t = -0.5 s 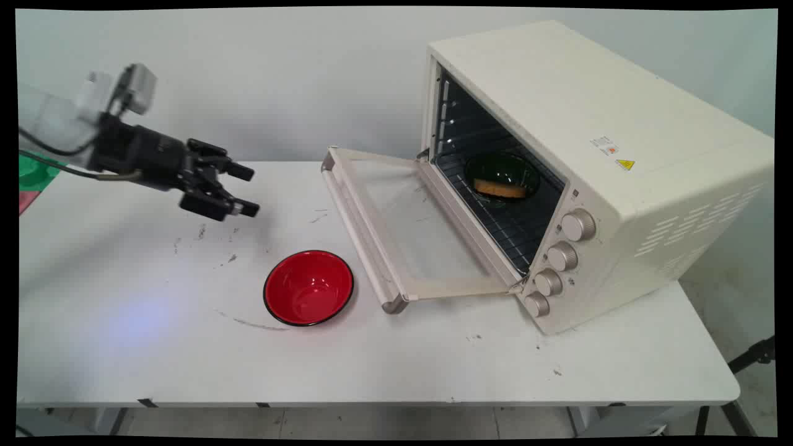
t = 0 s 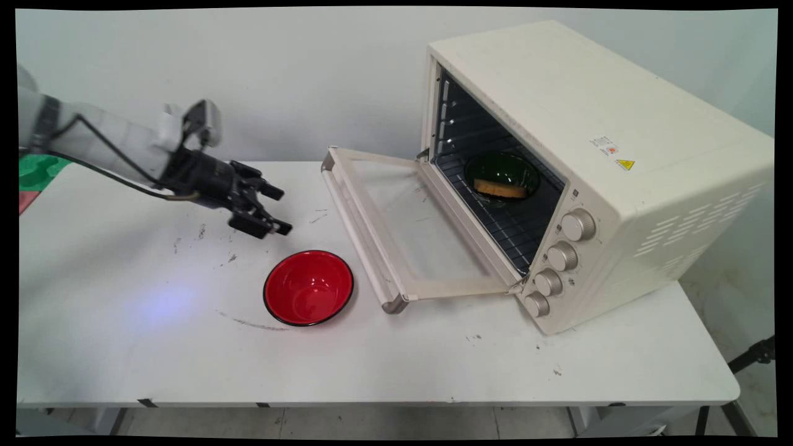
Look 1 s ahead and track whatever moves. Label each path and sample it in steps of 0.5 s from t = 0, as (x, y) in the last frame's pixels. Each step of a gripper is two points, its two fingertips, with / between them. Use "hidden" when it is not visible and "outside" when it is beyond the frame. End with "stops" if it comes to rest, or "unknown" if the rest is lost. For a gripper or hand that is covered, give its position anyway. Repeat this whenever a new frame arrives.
black robot gripper: (283, 195)/(290, 229) (322, 214)/(327, 231) (350, 195)/(349, 206)

